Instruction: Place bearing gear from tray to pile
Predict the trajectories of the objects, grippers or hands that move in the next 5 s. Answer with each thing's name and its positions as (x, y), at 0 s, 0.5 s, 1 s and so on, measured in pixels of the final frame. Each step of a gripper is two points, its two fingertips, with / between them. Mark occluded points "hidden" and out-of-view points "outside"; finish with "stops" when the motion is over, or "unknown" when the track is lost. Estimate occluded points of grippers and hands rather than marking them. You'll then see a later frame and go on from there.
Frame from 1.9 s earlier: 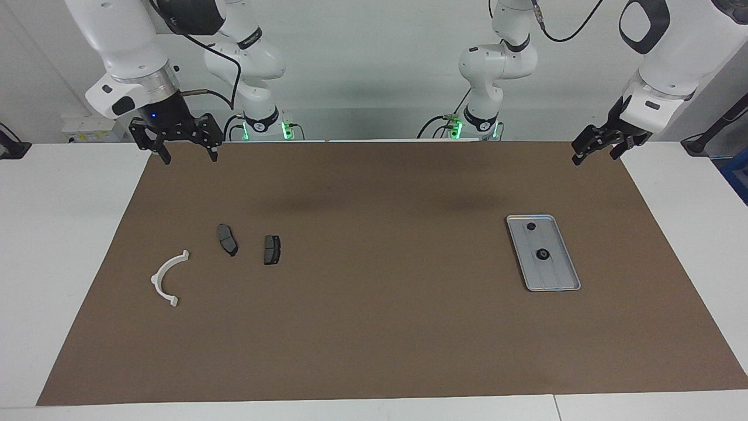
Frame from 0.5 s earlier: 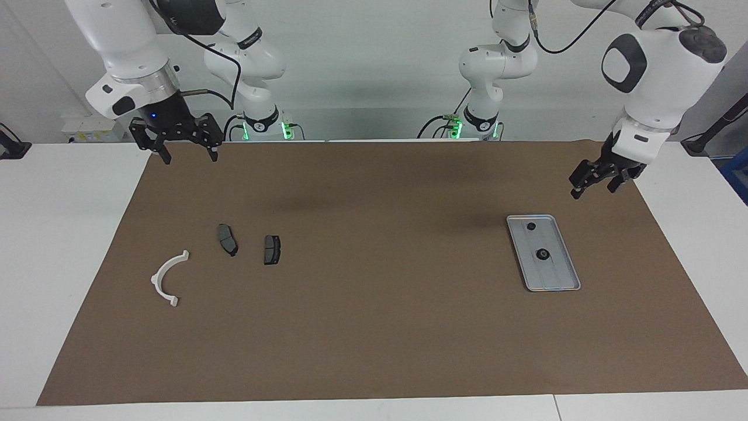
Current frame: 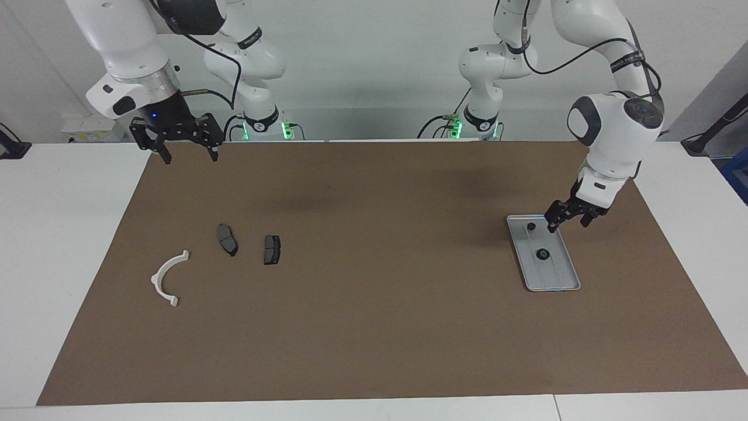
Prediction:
larger black bearing gear: (542, 254) (542, 254) (542, 254) (542, 254) (542, 254) (541, 254) (525, 253) (457, 248) (404, 246) stops
robot's left gripper: (554, 231)/(584, 225) (547, 256)/(561, 252) (543, 258)/(557, 254) (541, 259)/(558, 253) (539, 260)/(555, 254) (540, 259)/(550, 256) (526, 259)/(536, 254) (431, 248)/(440, 242) (406, 254)/(415, 247) (405, 254)/(415, 247) (428, 247)/(453, 232)
robot's right gripper: (170, 161)/(213, 158) (170, 161)/(213, 158) (172, 161)/(215, 158) (172, 160)/(216, 158) (173, 160)/(216, 157) (173, 160)/(216, 157) (173, 160)/(216, 157) (177, 159)/(220, 156) (185, 159)/(228, 155) (237, 164)/(276, 161) (270, 180)/(306, 181)

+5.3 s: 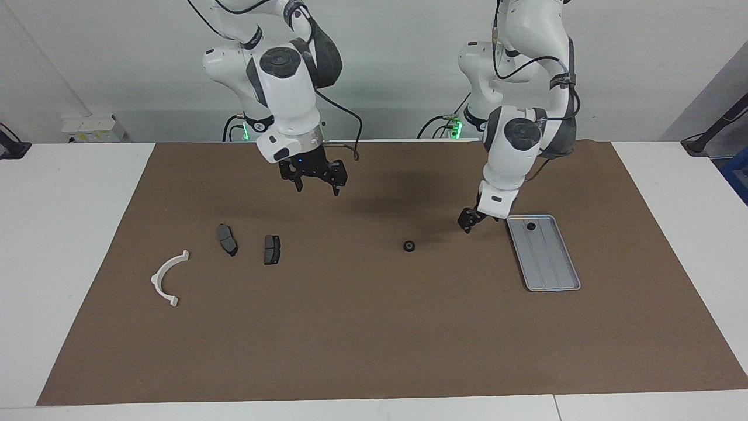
larger black bearing gear: (409, 246) (409, 246) (409, 246) (409, 246) (409, 246) (409, 246) (409, 246) (409, 246) (412, 248) (404, 252) (322, 236)
smaller black bearing gear: (531, 226) (531, 226) (531, 226) (531, 226) (531, 226) (531, 226) (531, 226) (531, 226) (531, 227) (529, 229) (458, 231)
robot's left gripper: (467, 233)/(493, 221) (511, 220)/(541, 216) (524, 224)/(550, 221) (523, 227)/(543, 223) (521, 230)/(541, 226) (523, 230)/(540, 226) (523, 229)/(541, 226) (527, 229)/(534, 228) (531, 231)/(537, 229) (524, 235)/(531, 232) (457, 237)/(464, 233)
robot's right gripper: (301, 190)/(334, 194) (353, 208)/(383, 218) (382, 230)/(412, 241) (393, 236)/(423, 247) (395, 241)/(424, 251) (399, 245)/(423, 254) (402, 249)/(424, 257) (405, 251)/(421, 257) (407, 252)/(419, 256) (386, 252)/(397, 256) (317, 235)/(331, 237)

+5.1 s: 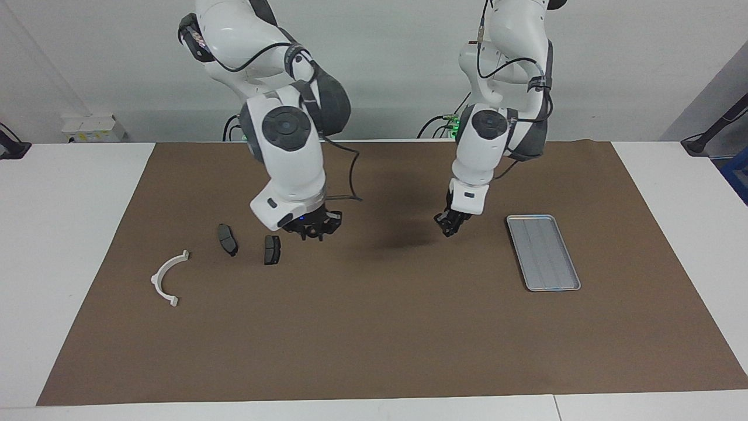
larger black bearing gear: (311, 234) (265, 258) (220, 282) (221, 290) (223, 298) stops
smaller black bearing gear: (448, 232) (427, 241) (407, 251) stops
robot's left gripper: (448, 236)/(454, 233) (406, 255)/(412, 251) (408, 257)/(413, 253) (408, 257)/(413, 253) (411, 257)/(428, 246) (492, 231)/(518, 214) (544, 196)/(573, 181) (565, 193)/(596, 182) (572, 198)/(603, 188) (571, 191)/(603, 181) (568, 190)/(600, 182)
robot's right gripper: (305, 237)/(320, 238) (233, 272)/(247, 268) (209, 296)/(223, 290) (210, 307)/(223, 302) (211, 310)/(228, 303) (265, 266)/(301, 263) (360, 222)/(392, 230) (392, 230)/(422, 239) (391, 240)/(421, 249) (392, 246)/(420, 254) (399, 249)/(416, 254)

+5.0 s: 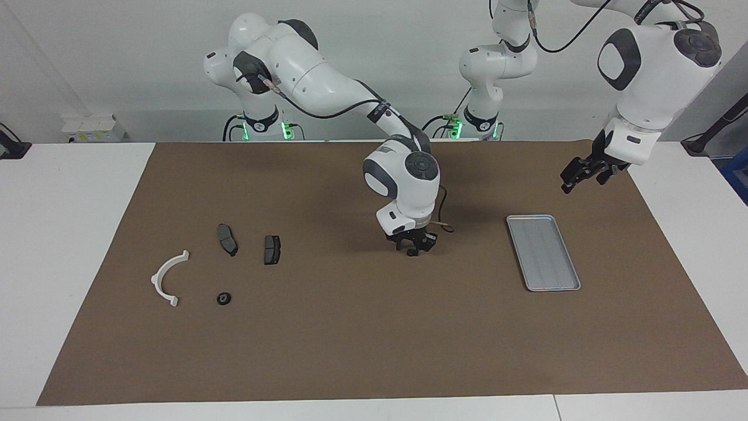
smaller black bearing gear: (410, 251) (408, 251) (364, 261) (306, 284) (268, 304) stops
robot's left gripper: (568, 190)/(600, 182) (568, 189)/(600, 180) (565, 178)/(598, 171) stops
robot's right gripper: (399, 249)/(416, 254) (404, 252)/(412, 254) (368, 259)/(377, 261) (288, 286)/(297, 286) (261, 307)/(270, 305) (257, 309)/(271, 306) (246, 308)/(281, 300) (237, 298)/(274, 290) (212, 262)/(253, 252) (170, 189)/(215, 183) (151, 153)/(196, 149)

